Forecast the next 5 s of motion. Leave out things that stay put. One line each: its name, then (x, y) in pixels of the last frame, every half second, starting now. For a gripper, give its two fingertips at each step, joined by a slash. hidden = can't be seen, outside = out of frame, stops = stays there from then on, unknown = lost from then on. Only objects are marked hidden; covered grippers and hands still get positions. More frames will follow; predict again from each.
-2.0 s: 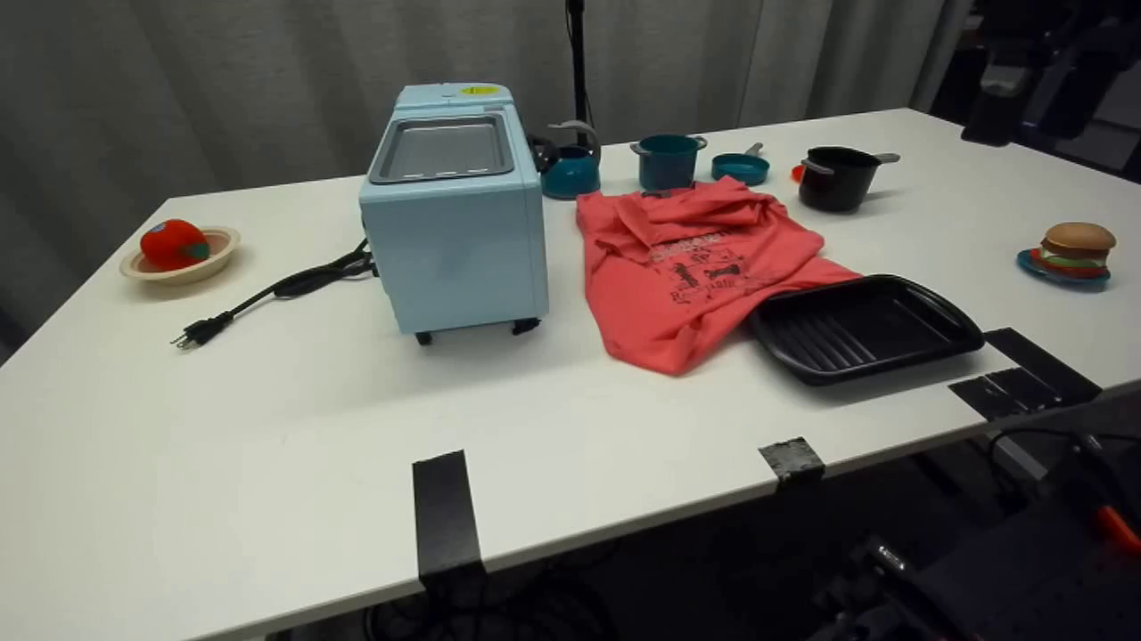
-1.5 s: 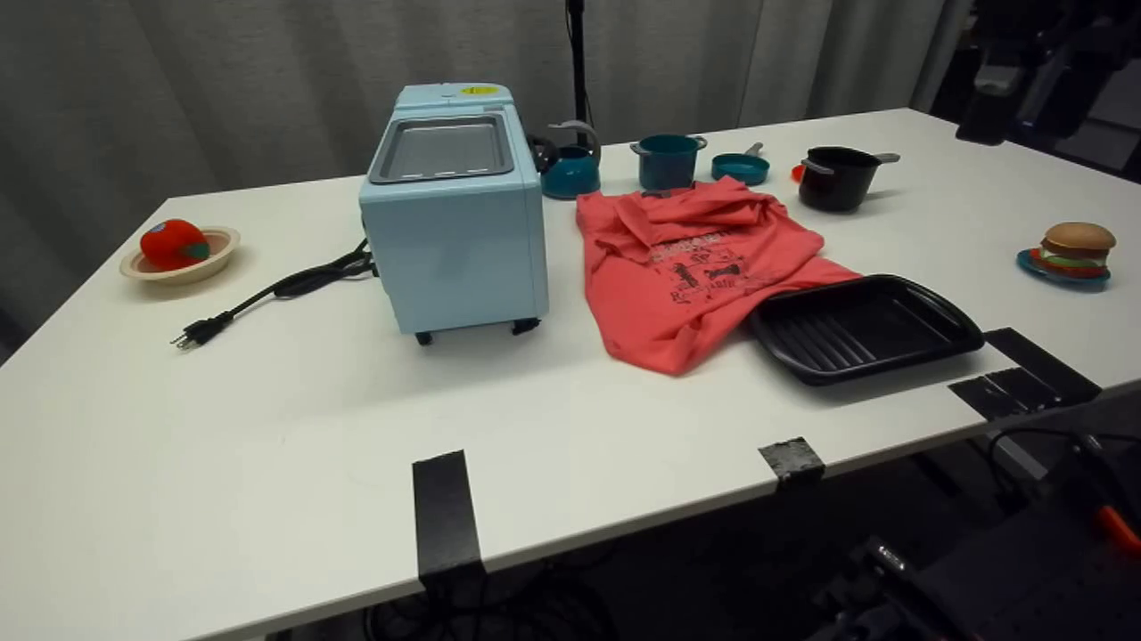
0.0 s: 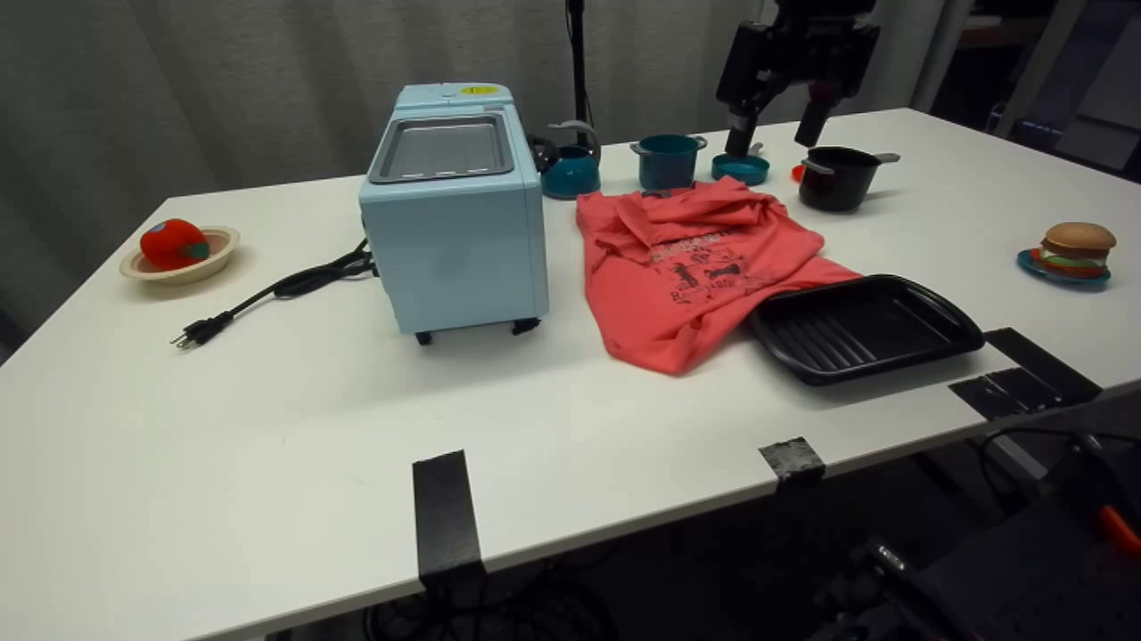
gripper: (803, 143)/(740, 154) (801, 155)/(738, 168) (767, 218)/(707, 236) (733, 264)/(678, 284) (712, 274)/(661, 293) (715, 285)/(665, 304) (723, 281)/(673, 300) (722, 284)/(672, 303) (709, 320)/(660, 342) (699, 335)/(671, 350) (700, 333)/(699, 334)

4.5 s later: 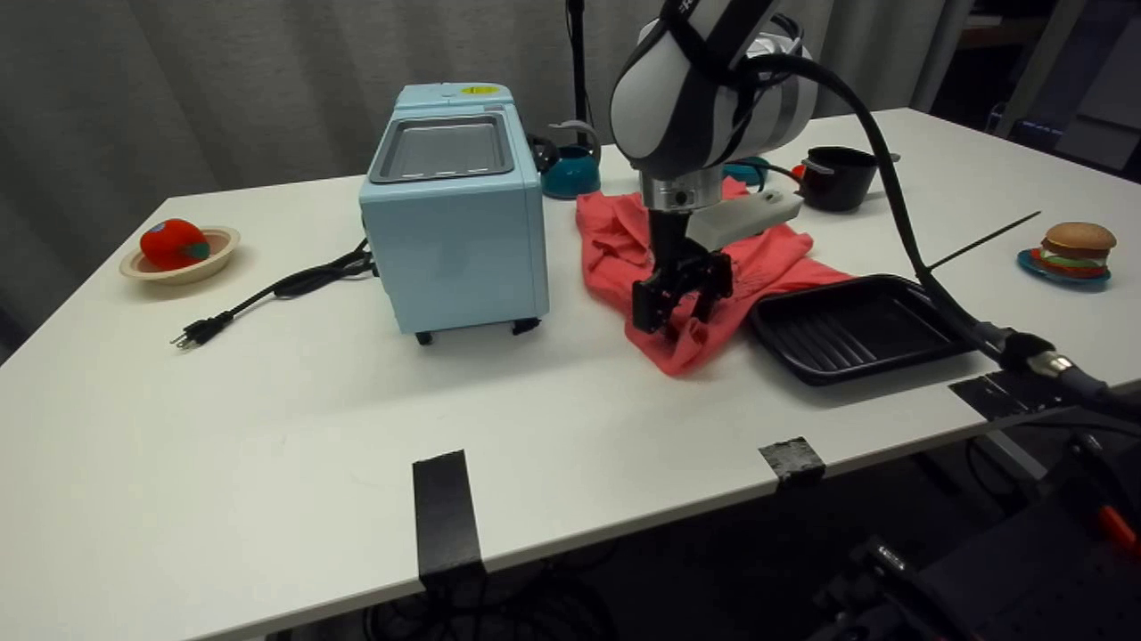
red t-shirt: (695, 267) (697, 262) (691, 248) (683, 231) (656, 203) (656, 219) (656, 219) (656, 219) (656, 219) (655, 221) (658, 229)
gripper: (699, 336)/(672, 350) (701, 331)/(700, 332) (700, 279)/(700, 279) (642, 195)/(642, 195) (616, 127)/(615, 127) (644, 109)/(613, 120) (652, 144)/(601, 160) (664, 213)/(614, 229) (681, 255)/(633, 273) (665, 269)/(642, 277) (682, 291)/(676, 293)

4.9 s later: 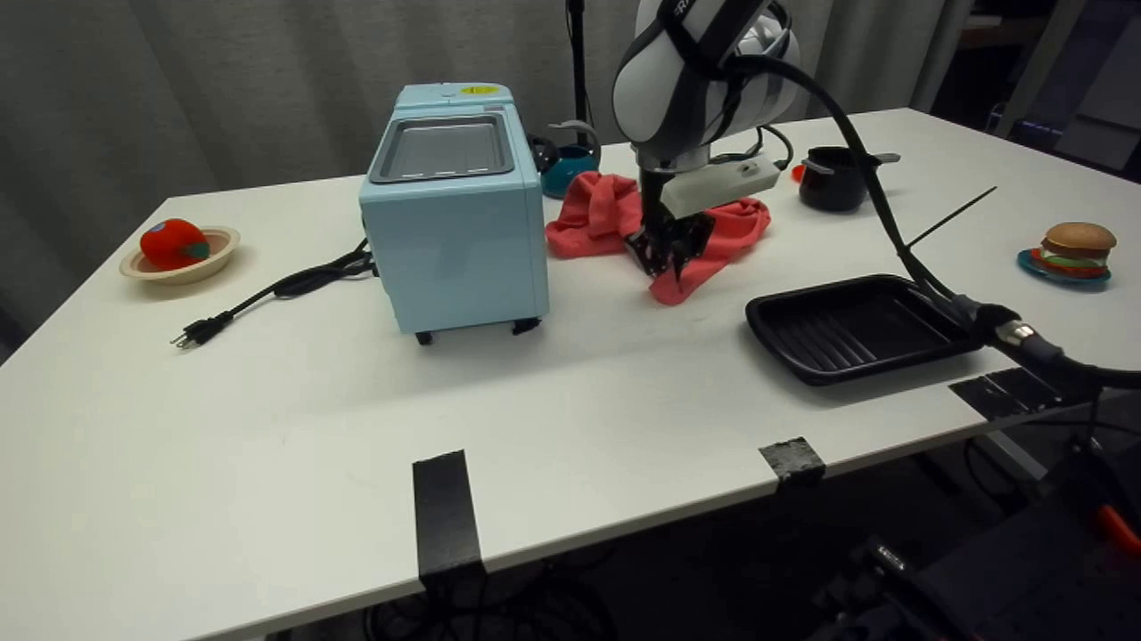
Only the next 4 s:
red t-shirt: (656, 230) (662, 227) (666, 212) (673, 194) (670, 197) (665, 206) (660, 214) stops
gripper: (672, 285)/(666, 288) (688, 259)/(682, 261) (684, 171)/(677, 173) (709, 117)/(702, 119) (728, 101)/(701, 111) (732, 90)/(678, 108) (729, 100)/(673, 116) (784, 68)/(724, 84) (837, 37)/(775, 50)

